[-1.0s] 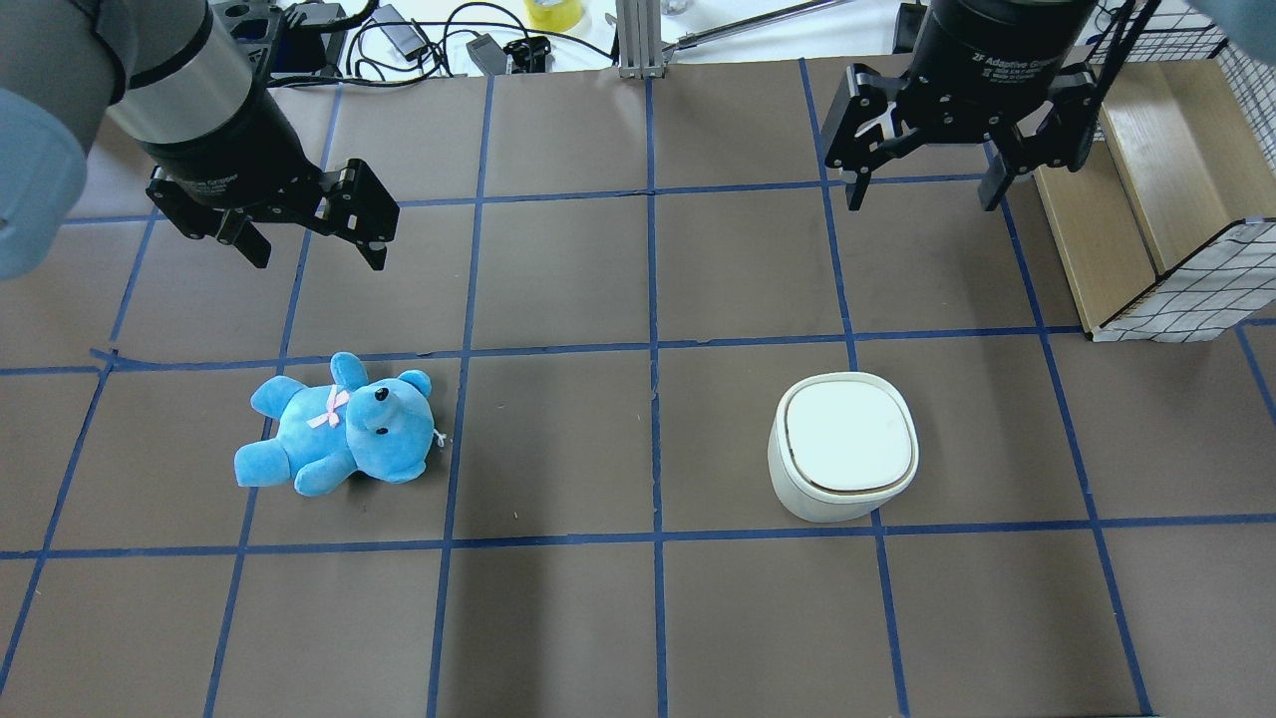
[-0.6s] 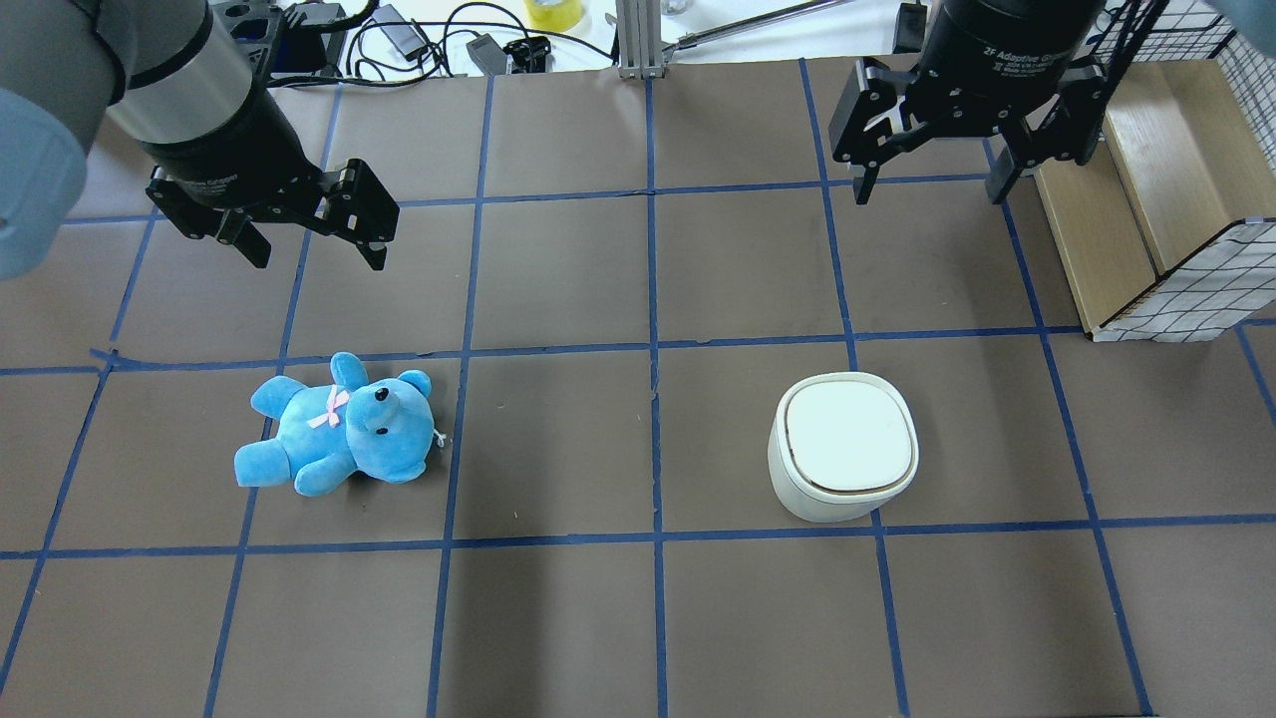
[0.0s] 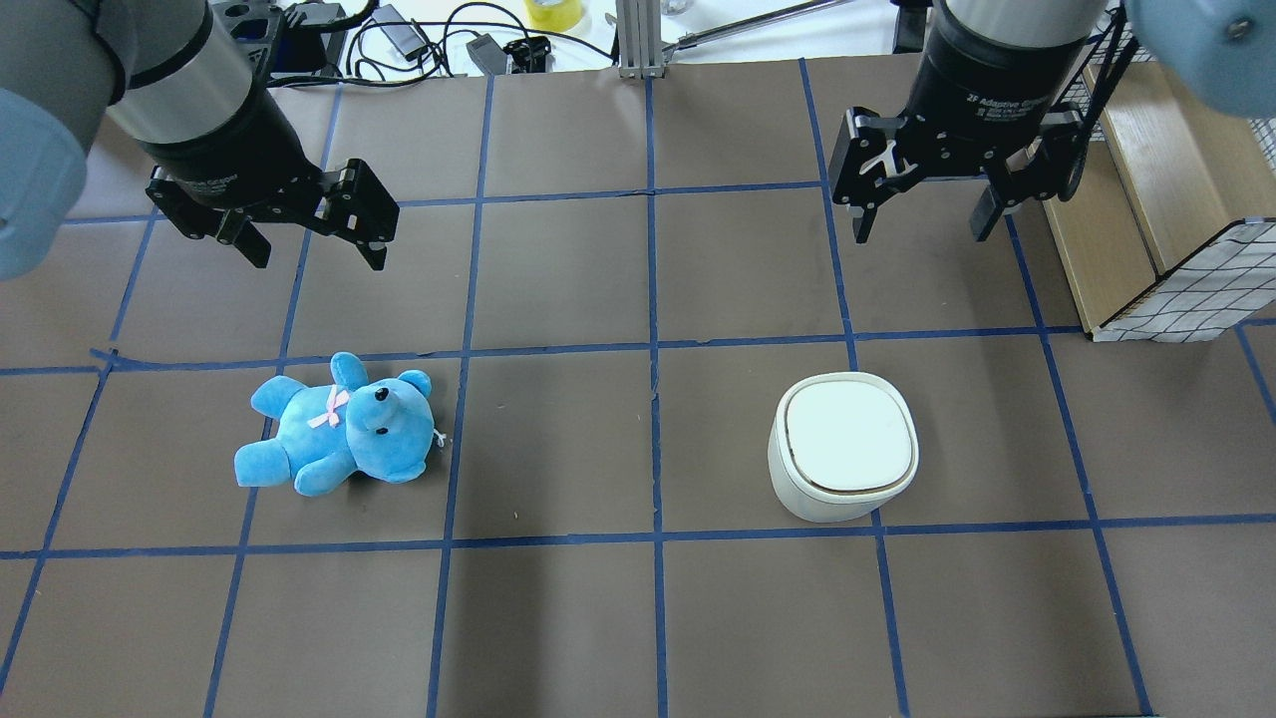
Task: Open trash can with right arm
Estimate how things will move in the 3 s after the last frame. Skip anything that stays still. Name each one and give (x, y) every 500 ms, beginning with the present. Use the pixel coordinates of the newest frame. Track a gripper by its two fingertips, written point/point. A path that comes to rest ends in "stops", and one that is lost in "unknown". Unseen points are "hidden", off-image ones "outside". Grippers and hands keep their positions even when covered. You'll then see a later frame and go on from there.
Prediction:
robot's right gripper: (862, 233)/(974, 232) (855, 304)/(950, 302) (878, 389)/(904, 389) (882, 445)/(882, 445) (873, 436)/(884, 436) (847, 384)/(930, 382) (842, 283)/(958, 281)

